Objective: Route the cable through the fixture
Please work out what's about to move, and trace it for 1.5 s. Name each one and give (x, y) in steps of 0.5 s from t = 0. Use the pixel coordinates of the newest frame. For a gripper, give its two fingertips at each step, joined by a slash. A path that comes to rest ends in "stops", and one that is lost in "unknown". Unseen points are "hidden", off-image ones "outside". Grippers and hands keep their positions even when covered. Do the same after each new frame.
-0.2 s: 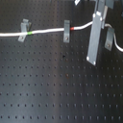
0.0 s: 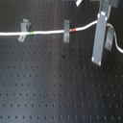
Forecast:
white cable: (69, 31) (71, 29) (72, 29) (73, 29)
robot gripper: (106, 27)/(105, 24) (106, 24)/(106, 21) (105, 24)/(106, 21) (104, 24)/(105, 22)

